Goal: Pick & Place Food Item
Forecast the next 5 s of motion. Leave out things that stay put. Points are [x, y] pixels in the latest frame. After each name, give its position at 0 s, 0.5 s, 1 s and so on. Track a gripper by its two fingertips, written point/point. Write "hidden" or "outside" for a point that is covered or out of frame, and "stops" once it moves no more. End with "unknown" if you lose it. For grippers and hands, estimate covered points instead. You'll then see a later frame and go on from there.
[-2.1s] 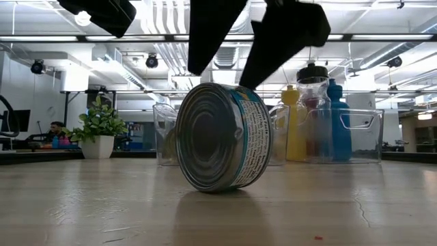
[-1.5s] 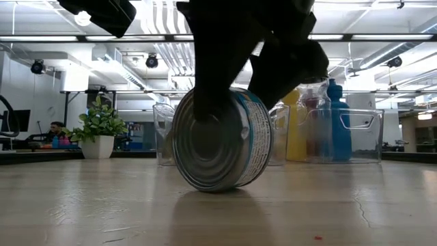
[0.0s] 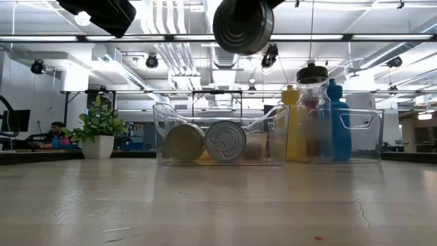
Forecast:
teal-labeled tin can: [243, 25] [232, 42] [230, 66] [243, 93] [255, 106] [258, 114] [258, 120] stops
robot's right gripper: [239, 21]/[247, 25] [239, 33]/[244, 36] [223, 62]/[226, 66] [247, 93]/[246, 96] [255, 101]/[254, 103] [259, 111]/[257, 112] [259, 117]/[258, 118] [259, 121]/[257, 122] [262, 124]/[260, 125] [260, 123]/[258, 124] [259, 118]/[257, 119]

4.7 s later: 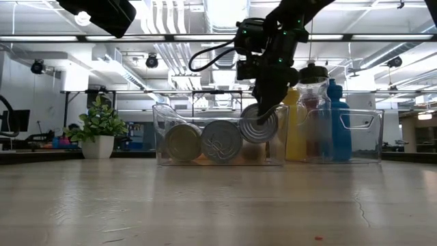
teal-labeled tin can: [259, 124] [259, 121] [259, 124] [259, 124] [259, 124] [260, 125] [260, 128] [248, 147] [243, 154] stops
robot's right gripper: [260, 123]/[258, 124] [259, 117]/[258, 119] [258, 117]/[256, 119] [256, 116]/[254, 118] [255, 108]/[252, 111] [253, 101]/[251, 102] [254, 108]/[253, 110] [255, 112]/[253, 113] [255, 111]/[253, 112] [256, 97]/[256, 99] [259, 38]/[255, 44]

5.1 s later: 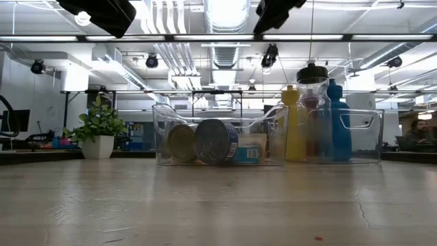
green apple: hidden hidden hidden hidden hidden hidden hidden hidden hidden [26, 37] [132, 66]
robot's left gripper: [127, 25]/[115, 16] [127, 15]/[113, 5] outside outside outside outside outside outside outside outside [139, 43]/[139, 43]
robot's right gripper: [261, 26]/[256, 34] outside outside outside outside outside outside outside outside outside outside

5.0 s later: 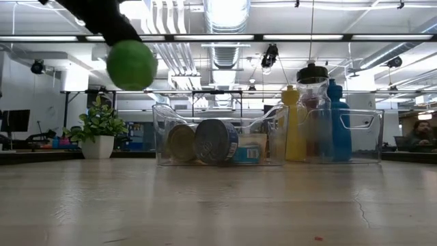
green apple: [132, 66] [159, 65] [205, 79] [230, 97] [240, 116] [244, 123] [246, 127] [247, 141] stops
robot's left gripper: [139, 43]/[139, 43] [164, 48]/[164, 48] [213, 56]/[213, 56] [234, 84]/[234, 84] [243, 99]/[243, 99] [249, 107]/[249, 107] [250, 110]/[251, 110] [251, 109]/[253, 108] [225, 63]/[225, 61] [165, 33]/[165, 33] [64, 18]/[64, 18]
robot's right gripper: outside outside outside/[257, 2] outside/[258, 3] outside/[258, 3] outside/[258, 2] outside/[258, 2] outside/[258, 2] outside/[258, 2] outside/[259, 1] outside

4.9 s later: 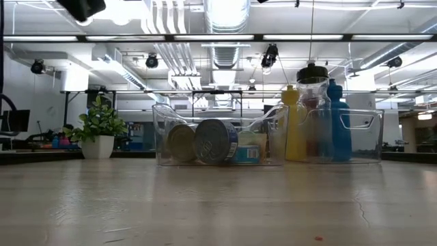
dark avocado: hidden hidden hidden hidden hidden hidden hidden [28, 152] [53, 152] [84, 152] [79, 153]
robot's left gripper: [87, 22]/[87, 22] outside outside outside outside outside outside outside [23, 147]/[23, 147] [22, 141]/[22, 141] [41, 107]/[41, 107]
robot's right gripper: outside/[259, 1] outside outside outside outside outside outside stops

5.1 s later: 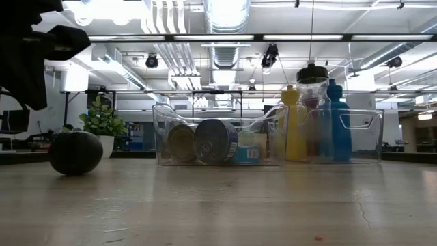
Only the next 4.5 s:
dark avocado: [76, 153] [77, 153] [77, 153] [78, 154] [78, 154] [86, 144] [95, 132] [104, 120] [136, 108] [168, 96]
robot's left gripper: [43, 107]/[43, 107] [73, 93]/[73, 93] [85, 114]/[79, 115] [100, 127]/[71, 135] [98, 139]/[61, 148] [98, 143]/[67, 150] [97, 148]/[76, 153] [115, 116]/[101, 121] [149, 71]/[147, 74] [175, 85]/[178, 83]

